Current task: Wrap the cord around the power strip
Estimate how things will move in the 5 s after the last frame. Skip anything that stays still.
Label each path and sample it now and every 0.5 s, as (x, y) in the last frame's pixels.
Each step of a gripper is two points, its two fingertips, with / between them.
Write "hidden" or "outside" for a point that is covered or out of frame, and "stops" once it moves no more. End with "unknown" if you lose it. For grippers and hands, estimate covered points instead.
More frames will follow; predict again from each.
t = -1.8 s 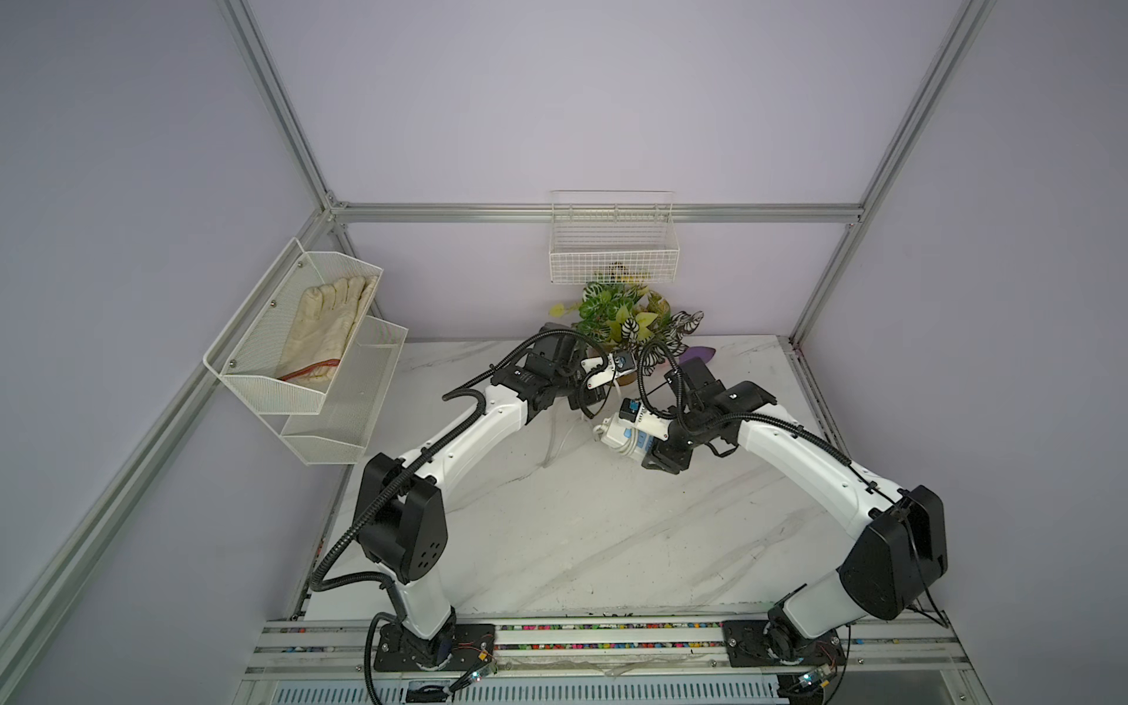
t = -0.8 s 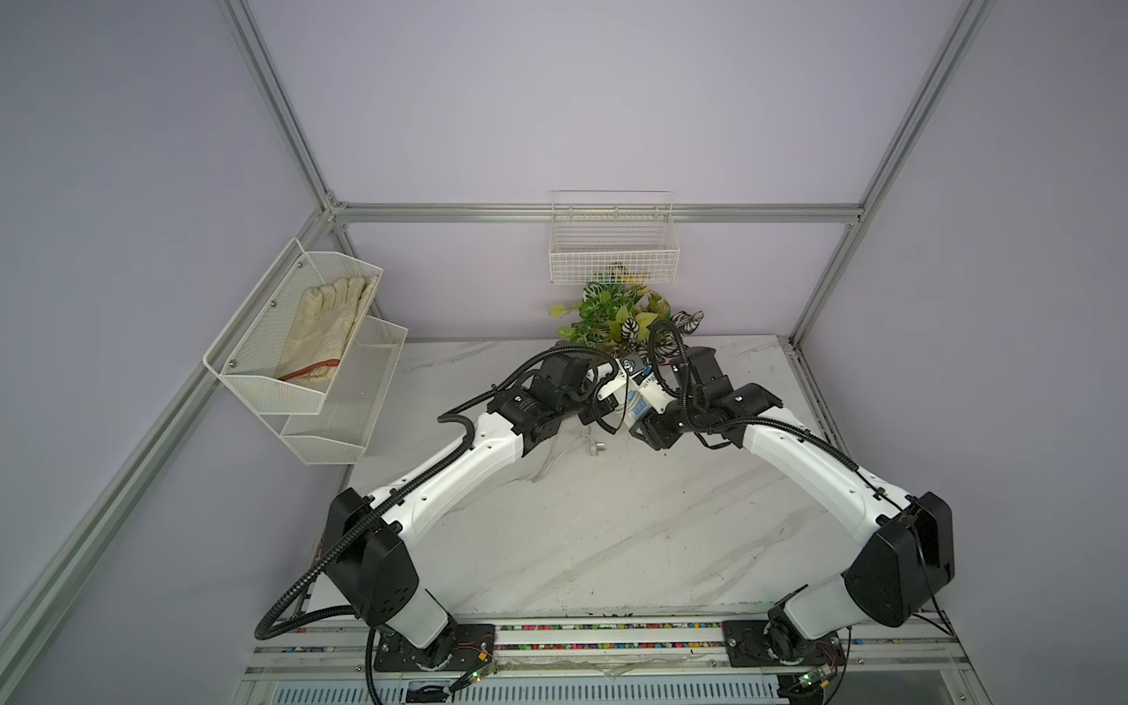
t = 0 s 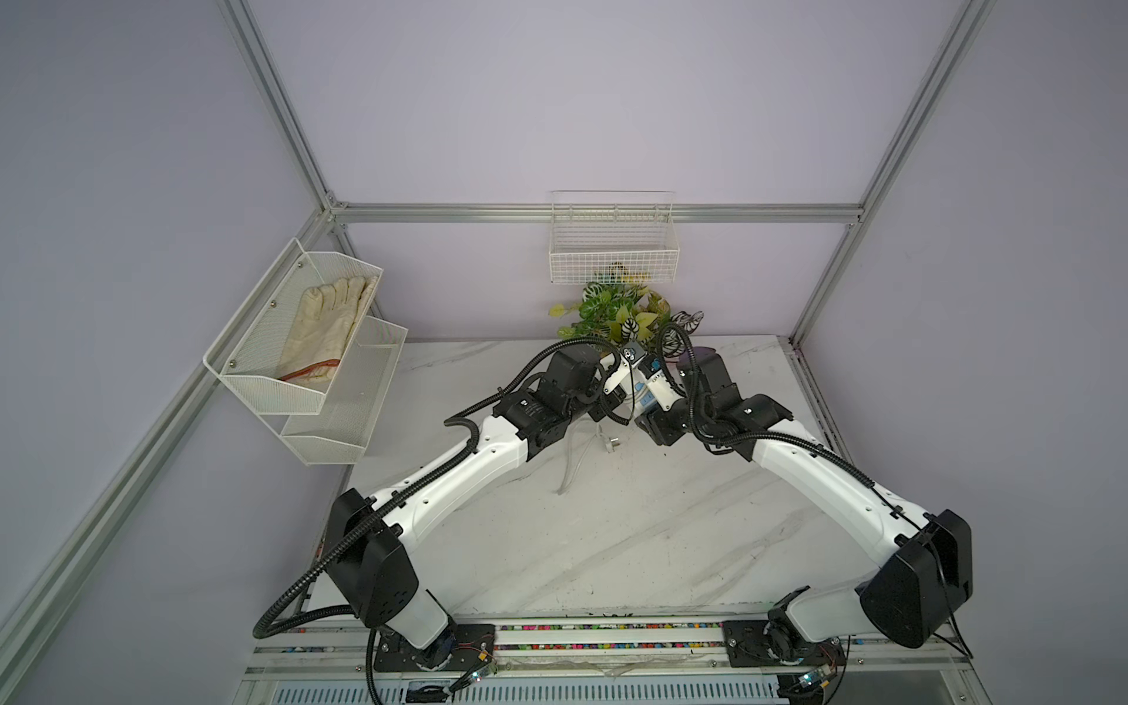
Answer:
white and blue power strip: (645, 395) (654, 384) (656, 375) (659, 366) (655, 364) (650, 362) (645, 365) (644, 396) (648, 428) (642, 413) (637, 393)
white cord with plug: (612, 418) (617, 416) (628, 413) (640, 411) (644, 417) (644, 420) (634, 409) (623, 412) (619, 433) stops
robot's left gripper: (617, 375)/(618, 376) (630, 383)/(631, 385) (629, 389)/(642, 405) (611, 413)/(634, 438) (632, 415)/(654, 438) (636, 421)/(644, 429) (625, 409)/(626, 410) (609, 386)/(610, 387) (618, 393)/(618, 394) (609, 392)/(611, 396) (609, 410)/(612, 415)
robot's right gripper: (640, 418)/(661, 403) (645, 410)/(667, 396) (660, 391)/(685, 381) (653, 391)/(677, 380) (647, 391)/(670, 379) (643, 392)/(664, 379) (642, 395)/(661, 382) (639, 425)/(650, 406) (651, 461)/(652, 432) (647, 437)/(651, 408) (635, 429)/(637, 402)

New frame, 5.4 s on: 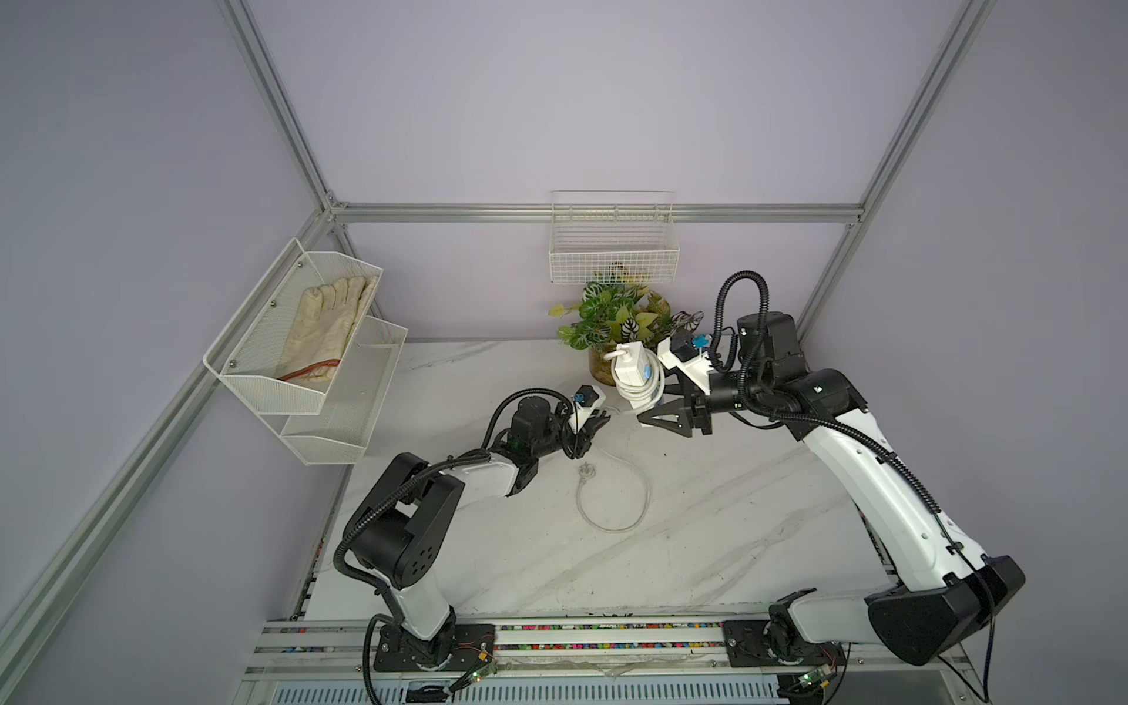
white and blue power strip: (640, 381) (647, 404) (638, 438) (632, 451) (632, 433) (635, 413) (641, 403) (649, 385) (656, 367) stops
white cord with plug: (622, 435) (624, 439) (614, 440) (610, 436) (613, 427) (616, 419) (614, 425) (619, 417) (633, 392) (639, 381) (641, 379)
robot's left gripper: (606, 414)/(609, 418) (600, 397)/(601, 398) (606, 351)/(607, 352) (599, 358)/(600, 359) (603, 354)/(603, 355) (593, 362)/(594, 364) (614, 390)/(615, 392) (610, 409)/(612, 411) (619, 412)/(631, 426) (621, 427)/(638, 444) (633, 423)/(651, 439)
robot's right gripper: (639, 416)/(641, 389) (646, 437)/(647, 411) (649, 482)/(648, 455) (644, 482)/(649, 458) (638, 458)/(649, 439) (637, 442)/(650, 426) (637, 427)/(653, 415) (642, 420)/(658, 408) (649, 399)/(666, 386) stops

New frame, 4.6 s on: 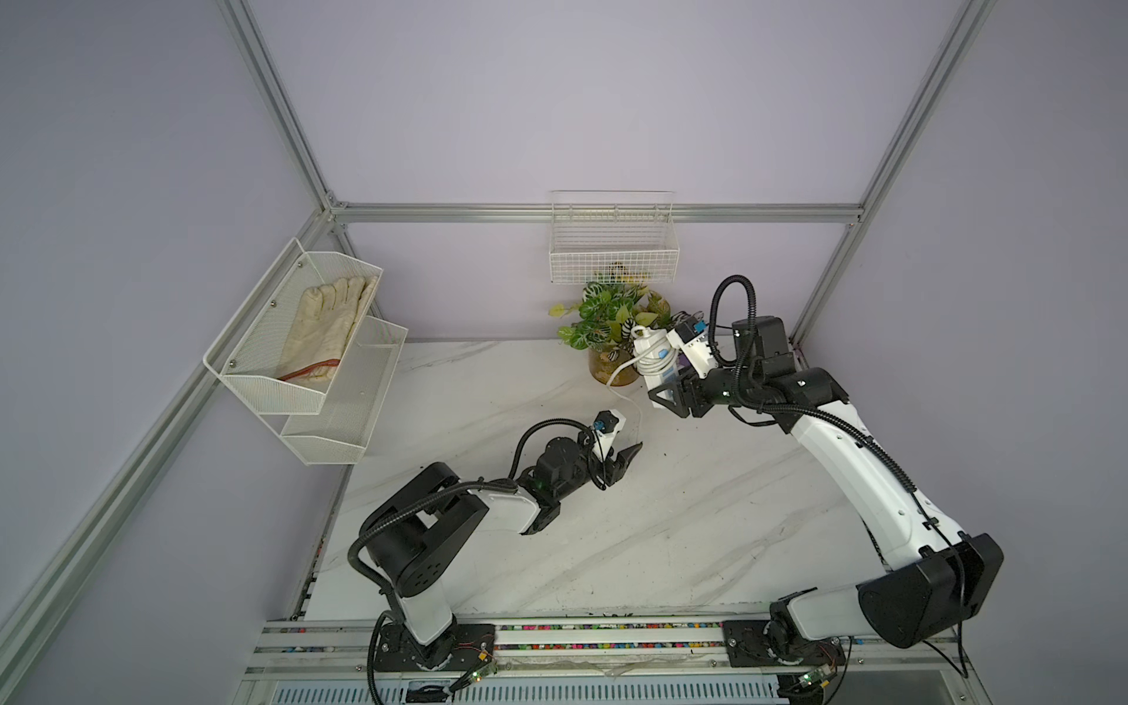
white and blue power strip: (657, 363) (657, 360) (657, 355) (665, 339) (694, 321) (692, 331) (688, 359) (673, 411) (649, 447) (634, 457) (628, 446)
white cord with plug: (640, 381) (641, 379) (642, 374) (648, 358) (667, 349) (669, 355) (667, 375) (651, 411) (626, 434) (615, 439) (614, 427)
robot's left gripper: (623, 428)/(641, 445) (635, 420)/(653, 434) (646, 429)/(647, 430) (618, 431)/(619, 432) (607, 452)/(608, 453) (596, 451)/(597, 452) (584, 419)/(585, 420) (596, 391)/(597, 392) (593, 370)/(594, 371) (590, 360)/(591, 361) (608, 360)/(609, 361)
robot's right gripper: (651, 394)/(667, 381) (651, 393)/(667, 380) (650, 387)/(665, 373) (653, 372)/(667, 358) (691, 342)/(716, 334) (690, 344)/(712, 335) (676, 401)/(681, 381) (668, 455)/(669, 428) (653, 484)/(653, 457) (643, 487)/(648, 464) (637, 476)/(647, 455)

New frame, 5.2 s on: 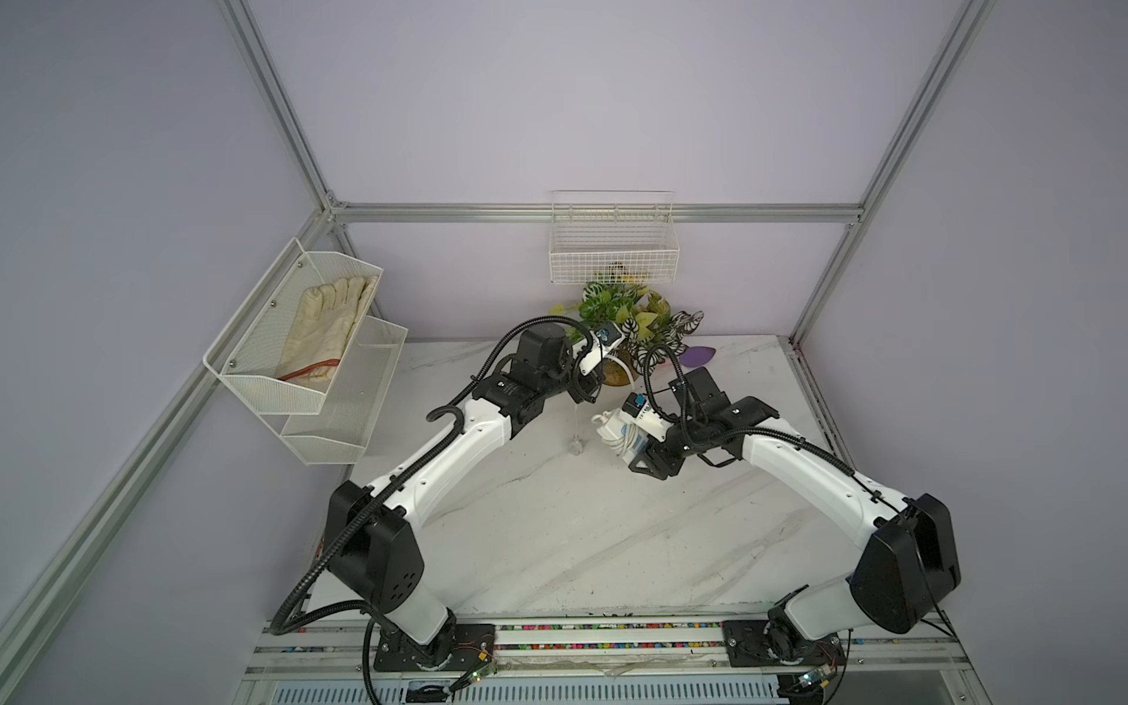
white and blue power strip: (626, 439) (626, 425) (635, 409) (642, 383) (645, 378) (646, 374) (644, 377) (641, 384) (638, 412) (635, 439) (630, 434)
white cord with plug: (615, 419) (603, 412) (613, 411) (622, 399) (632, 394) (636, 391) (635, 389) (633, 392) (628, 412) (623, 431) (618, 427)
robot's left gripper: (604, 357)/(605, 359) (583, 366)/(584, 367) (600, 391)/(601, 392) (612, 415)/(613, 416) (619, 422)/(623, 426) (615, 444)/(618, 447) (621, 444)/(622, 445) (611, 415)/(612, 416) (619, 389)/(620, 390) (606, 401)/(607, 402) (598, 397)/(598, 399)
robot's right gripper: (631, 467)/(643, 448) (626, 452)/(639, 436) (632, 431)/(646, 419) (635, 407)/(650, 396) (639, 407)/(654, 396) (641, 401)/(656, 390) (642, 400)/(656, 388) (642, 421)/(649, 402) (642, 466)/(644, 439) stops

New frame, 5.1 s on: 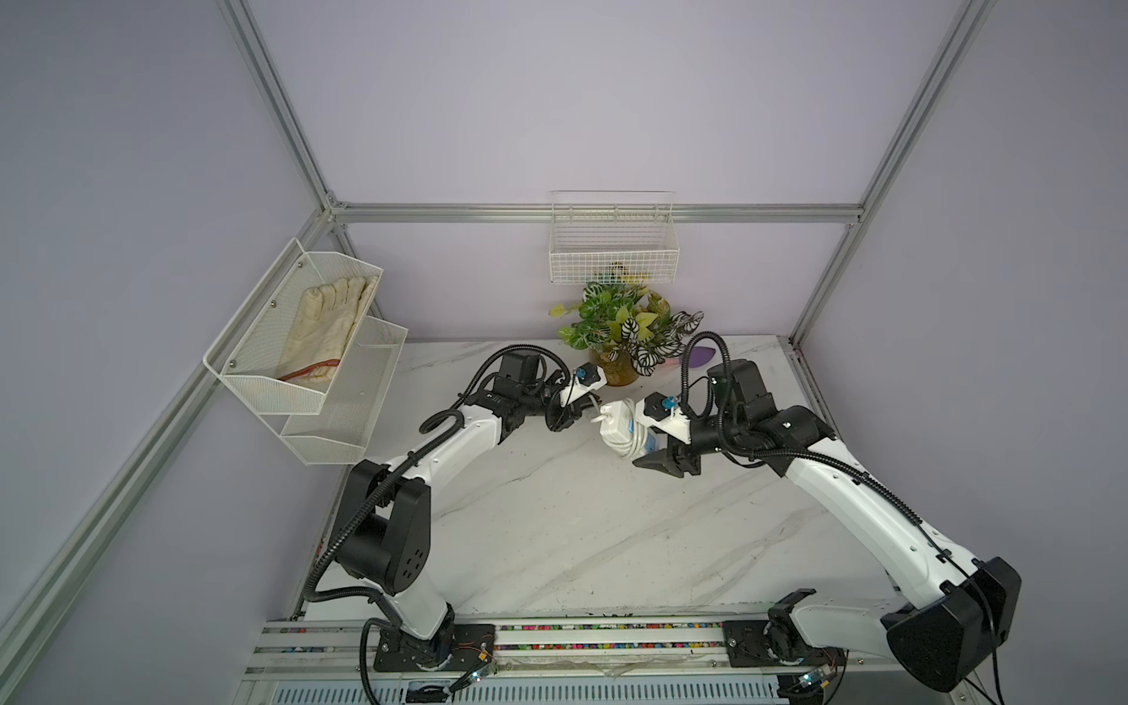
white and blue power strip: (629, 432) (626, 411) (622, 398) (622, 426) (625, 442) (626, 443) (626, 438) (628, 428) (631, 415) stops
white cord with plug: (617, 425) (617, 407) (615, 400) (615, 419) (615, 430) (615, 432) (616, 429) (619, 420) (622, 410) (625, 404) (628, 403)
robot's left gripper: (597, 398)/(598, 400) (599, 405)/(600, 407) (606, 418)/(609, 423) (604, 411)/(605, 413) (600, 369)/(600, 370) (580, 369)/(581, 371) (592, 369)/(592, 371) (596, 378)/(596, 380) (603, 403)/(604, 405) (604, 406)/(605, 408) (606, 361)/(606, 362)
robot's right gripper: (634, 464)/(636, 435) (626, 444)/(631, 417) (621, 435)/(625, 408) (627, 456)/(626, 428) (633, 477)/(632, 450) (633, 473)/(640, 451) (634, 468)/(644, 448) (628, 446)/(642, 429) (627, 434)/(643, 418) (624, 437)/(641, 423) (634, 441)/(650, 424)

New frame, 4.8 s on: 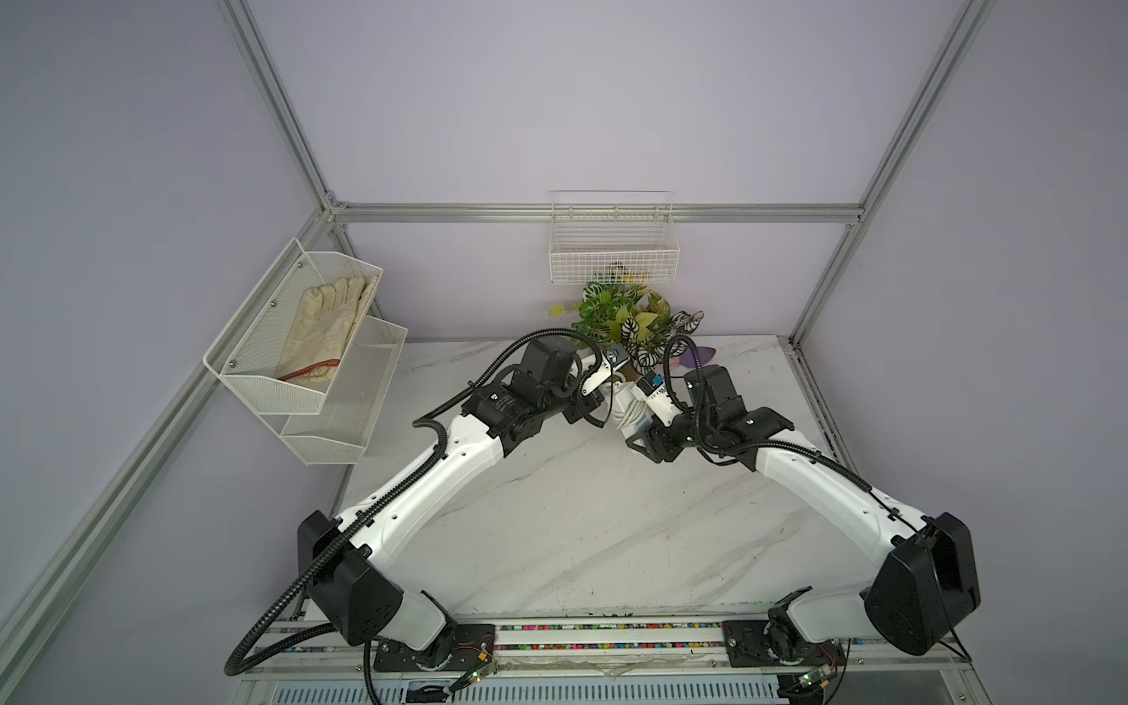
white and blue power strip: (633, 414) (638, 414) (636, 409) (647, 405) (650, 408) (653, 411) (656, 414) (651, 422) (656, 418) (657, 419) (643, 441)
white cord with plug: (626, 404) (631, 402) (633, 398) (643, 397) (646, 401) (648, 405) (650, 409) (644, 411) (647, 407) (650, 412) (638, 430)
robot's left gripper: (597, 377)/(598, 379) (621, 356)/(623, 358) (641, 358)/(642, 360) (646, 383)/(647, 384) (652, 386)/(653, 387) (657, 400)/(658, 402) (652, 412)/(653, 414) (616, 342)/(616, 343) (624, 351)/(625, 352) (600, 368)/(601, 369) (630, 350)/(631, 351)
robot's right gripper: (629, 441)/(645, 426) (636, 442)/(652, 424) (630, 431)/(646, 416) (636, 425)/(651, 413) (636, 422)/(651, 411) (641, 417)/(658, 407) (642, 422)/(658, 411) (652, 438)/(666, 420) (650, 439)/(665, 418) (646, 443)/(659, 418) (632, 481)/(635, 452)

